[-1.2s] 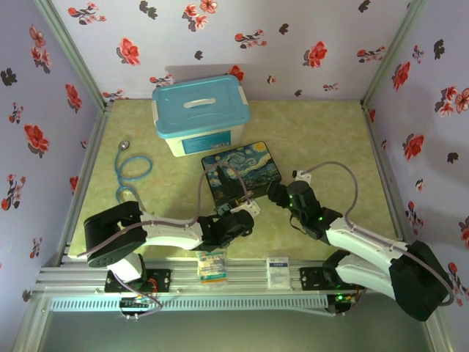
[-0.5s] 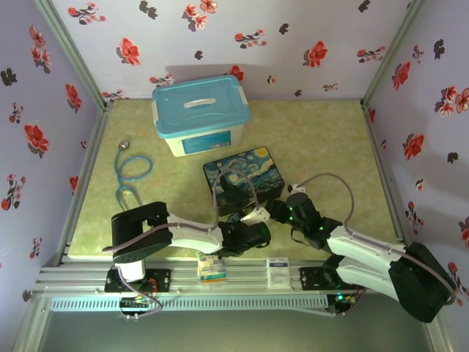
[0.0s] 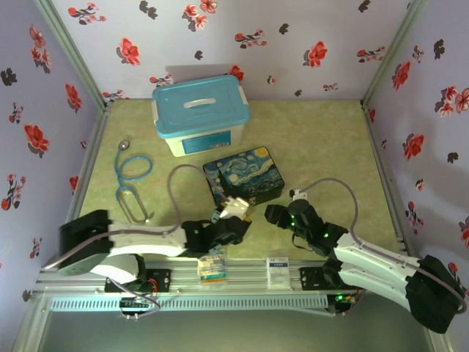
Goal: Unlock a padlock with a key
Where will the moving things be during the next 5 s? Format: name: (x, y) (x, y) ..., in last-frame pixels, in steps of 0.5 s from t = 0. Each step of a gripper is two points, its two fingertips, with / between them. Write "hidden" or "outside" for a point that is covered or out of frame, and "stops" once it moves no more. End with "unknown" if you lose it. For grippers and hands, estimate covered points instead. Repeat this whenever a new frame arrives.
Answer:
Starry Night tin box: (244, 180) (244, 180) (244, 180) (244, 180) (243, 178) (241, 175) (239, 172) (237, 171) (235, 169) (237, 166) (237, 165)
brass padlock: (244, 212) hidden hidden hidden (248, 210) (246, 207) (245, 203) (243, 201) (241, 198) (248, 190) (259, 184)
robot's left gripper: (229, 205)/(246, 215) (202, 197)/(219, 199) (198, 198)/(215, 198) (198, 196)/(215, 196) (199, 192)/(217, 192) (201, 187)/(220, 186) (203, 184)/(217, 181) (202, 183)/(214, 180) (195, 179)/(213, 175) (205, 175)/(216, 172) (204, 174)/(213, 171)
robot's right gripper: (268, 208)/(281, 210) (238, 213)/(254, 215) (238, 214)/(253, 214) (243, 217)/(257, 217) (244, 216)/(249, 216) (245, 216)/(246, 216) (241, 210)/(242, 211) (238, 208)/(238, 208) (236, 205)/(237, 205) (240, 199)/(241, 200) (251, 185)/(252, 186)

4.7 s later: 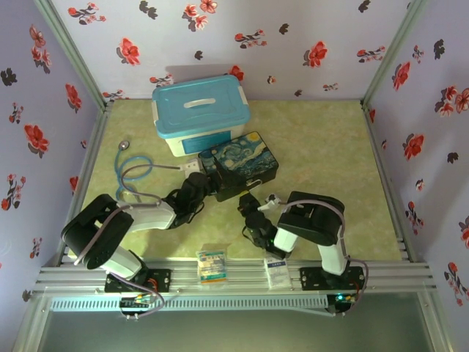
brass padlock: (251, 186) (269, 182) (256, 190) (267, 204) (278, 214) stops
small metal key: hidden hidden (248, 203) (263, 215) (274, 225) stops
robot's left gripper: (205, 175)/(215, 172) (202, 174)/(211, 170) (191, 166)/(201, 161) (191, 168)/(206, 162) (203, 160)/(215, 154) (205, 151)/(220, 146) (183, 134)/(200, 128) (123, 174)/(152, 168) (115, 174)/(141, 166) (122, 164)/(147, 158) (122, 164)/(147, 158)
robot's right gripper: (246, 192)/(246, 192) (262, 184)/(263, 185) (252, 191)/(253, 191) (261, 208)/(262, 208) (276, 219)/(277, 220) (275, 216)/(284, 219) (290, 190)/(311, 196) (322, 175)/(349, 183) (327, 169)/(351, 178) (322, 157)/(347, 164) (320, 159)/(344, 165)

